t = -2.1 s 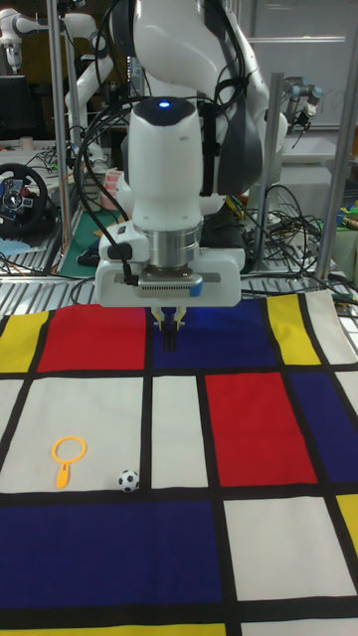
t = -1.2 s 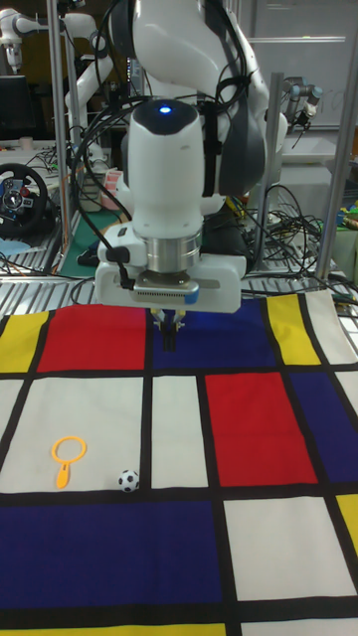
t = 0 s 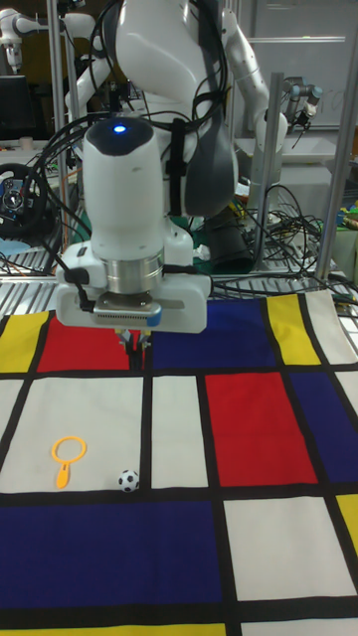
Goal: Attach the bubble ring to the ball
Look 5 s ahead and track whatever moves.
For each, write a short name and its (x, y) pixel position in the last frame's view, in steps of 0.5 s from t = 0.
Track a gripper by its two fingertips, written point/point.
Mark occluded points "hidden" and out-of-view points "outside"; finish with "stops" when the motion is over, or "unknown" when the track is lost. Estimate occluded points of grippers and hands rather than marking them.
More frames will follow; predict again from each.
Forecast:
robot gripper: (133, 369)/(140, 369) (130, 370)/(138, 370) (130, 370)/(138, 371) (130, 369)/(137, 371) (125, 376)/(132, 378) (113, 393)/(120, 394) (101, 409)/(107, 410) (95, 417)/(102, 418) (89, 425)/(97, 426) (84, 433)/(91, 434) (83, 434)/(90, 435)

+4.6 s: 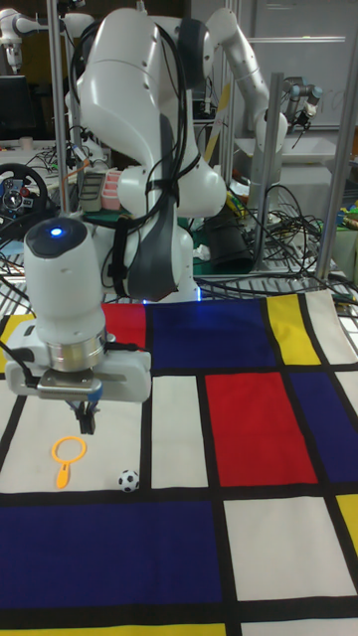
robot gripper: (84, 433)/(91, 434) (82, 435)/(90, 435) (81, 436)/(88, 437) (80, 436)/(87, 437) (78, 436)/(85, 437) (77, 436)/(84, 437) (73, 440)/(79, 442) (67, 446)/(73, 447) (61, 452)/(68, 453) (59, 457)/(66, 458) (59, 462)/(66, 463)

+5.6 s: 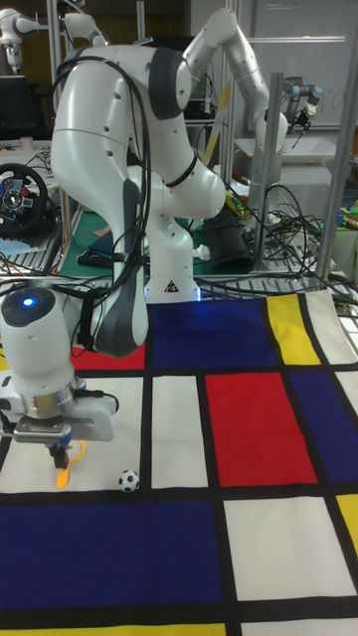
robot gripper: (58, 468)/(65, 468) (58, 468)/(65, 469) (55, 468)/(68, 469) (48, 467)/(75, 469) (41, 466)/(81, 469) (37, 466)/(85, 469) (36, 467)/(88, 470) (37, 469)/(89, 472) (37, 471)/(89, 474) (39, 471)/(88, 474) (41, 472)/(86, 474)

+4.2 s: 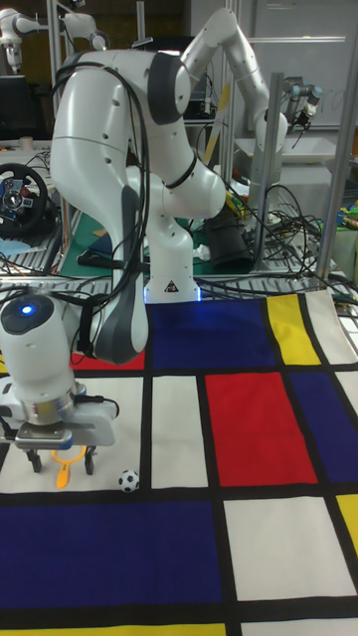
orange bubble ring: (68, 460) (68, 460) (68, 460) (68, 460) (68, 460) (68, 460) (68, 460) (69, 460) (69, 460) (69, 460) (69, 451)
robot gripper: (37, 471)/(89, 474) (40, 472)/(87, 474) (42, 472)/(85, 474) (45, 472)/(83, 475) (47, 473)/(81, 475) (49, 473)/(79, 475) (52, 473)/(76, 475) (54, 474)/(74, 475) (56, 474)/(72, 475) (59, 474)/(70, 476) (59, 466)/(70, 467)

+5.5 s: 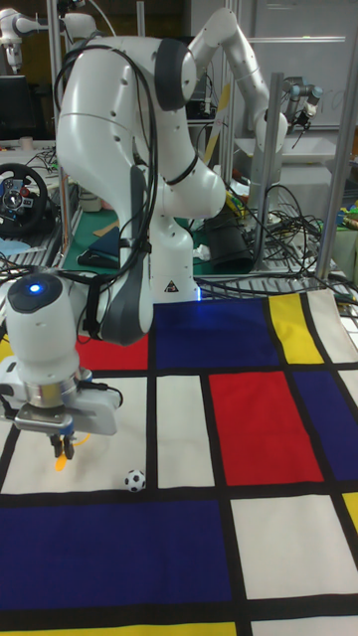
orange bubble ring: (70, 443) (72, 442) (74, 442) (81, 436) (87, 430) (90, 431) (94, 432) (96, 433) (96, 434) (97, 435) (99, 437)
robot gripper: (59, 457)/(69, 459) (60, 456)/(71, 459) (62, 456)/(73, 458) (67, 449)/(77, 453) (72, 443)/(81, 448) (73, 443)/(82, 449) (74, 443)/(82, 450) (75, 443)/(82, 451) (75, 444)/(82, 452) (76, 445)/(83, 453) (78, 446)/(84, 454)

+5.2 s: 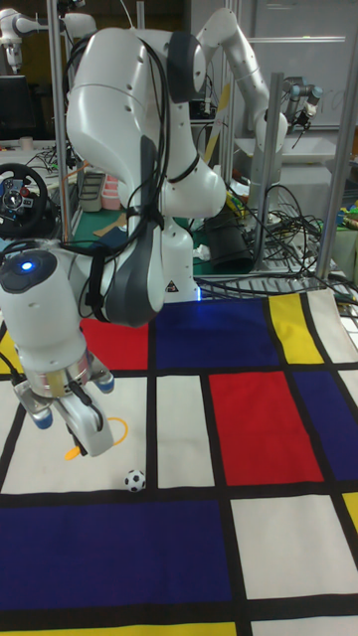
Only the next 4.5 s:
orange bubble ring: (100, 437) (107, 445) (115, 455) (121, 465) (124, 472) (127, 480) (126, 482) stops
robot gripper: (78, 447)/(84, 455) (85, 455)/(91, 463) (93, 465)/(99, 473) (99, 473)/(105, 482) (102, 480)/(109, 489) (105, 487)/(112, 495) (105, 490)/(112, 498) stops

